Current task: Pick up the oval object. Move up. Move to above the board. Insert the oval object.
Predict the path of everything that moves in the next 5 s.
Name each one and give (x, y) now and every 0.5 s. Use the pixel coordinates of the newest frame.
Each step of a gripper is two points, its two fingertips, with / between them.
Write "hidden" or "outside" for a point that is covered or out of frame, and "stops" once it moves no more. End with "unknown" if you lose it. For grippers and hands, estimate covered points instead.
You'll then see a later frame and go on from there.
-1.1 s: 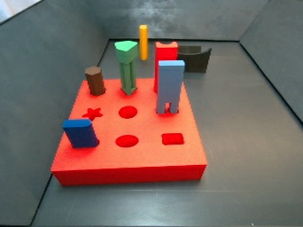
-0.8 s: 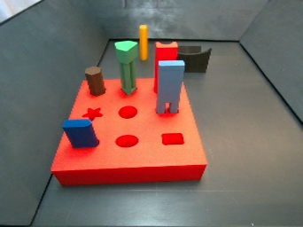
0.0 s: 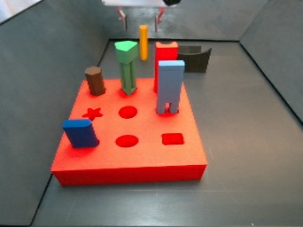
yellow oval peg: (143, 43) (143, 43) (143, 42) (140, 40) (142, 39) (143, 30) (141, 15) (140, 2) hidden hidden hidden
gripper: (156, 31)/(129, 31) (153, 39)/(127, 38) (147, 40)/(132, 40) (147, 38)/(135, 37) (149, 38)/(137, 38) (150, 25)/(137, 25) (149, 13)/(136, 13) outside outside outside outside

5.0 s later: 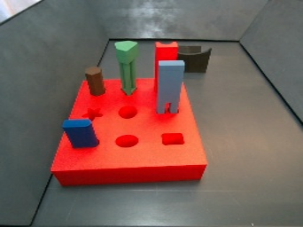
yellow oval peg: hidden (148, 1) (150, 3) (149, 6) (146, 15) (143, 29) (135, 58) (128, 87) (127, 104) (129, 113) (125, 118)
gripper: outside outside outside outside outside (148, 19)/(140, 10) (136, 71)/(135, 56) (124, 98)/(124, 82) (126, 114)/(126, 97) (127, 120)/(128, 103) (124, 123)/(125, 106)

